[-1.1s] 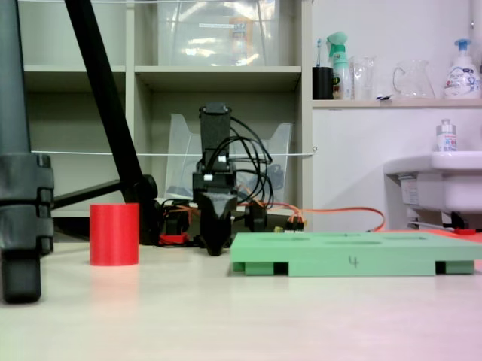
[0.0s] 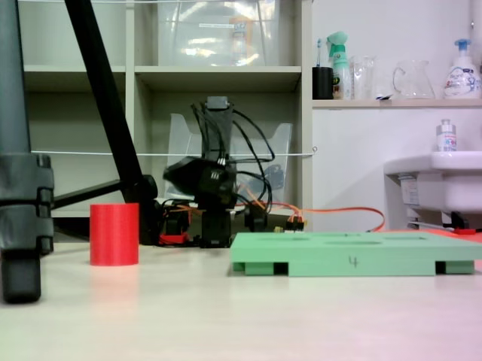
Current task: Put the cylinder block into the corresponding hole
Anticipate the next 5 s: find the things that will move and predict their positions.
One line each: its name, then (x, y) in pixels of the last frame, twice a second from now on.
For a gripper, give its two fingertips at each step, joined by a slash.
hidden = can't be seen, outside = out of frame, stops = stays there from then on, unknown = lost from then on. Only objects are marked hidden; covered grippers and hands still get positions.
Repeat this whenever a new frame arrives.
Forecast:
red cylinder block: (114, 234) (114, 234) (112, 234) (111, 235) (126, 218) (189, 190) (289, 183) (334, 191) (342, 209) (350, 227) (353, 235)
black robot gripper: (163, 172)/(166, 174) (132, 213)/(138, 214) (108, 215)/(136, 219) (93, 227)/(122, 230) (98, 217)/(135, 219) (156, 191)/(208, 191) (267, 185)/(320, 185) (319, 183)/(363, 183) (330, 184)/(360, 182) (342, 184)/(358, 182) (291, 199)/(299, 198)

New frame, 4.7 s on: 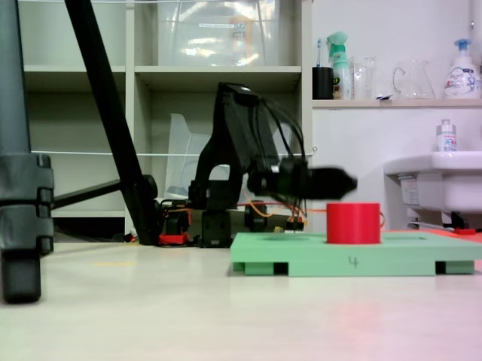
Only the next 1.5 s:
black robot gripper: (346, 184)/(357, 182) (253, 209)/(260, 208) (214, 234)/(218, 234) (212, 254)/(215, 254)

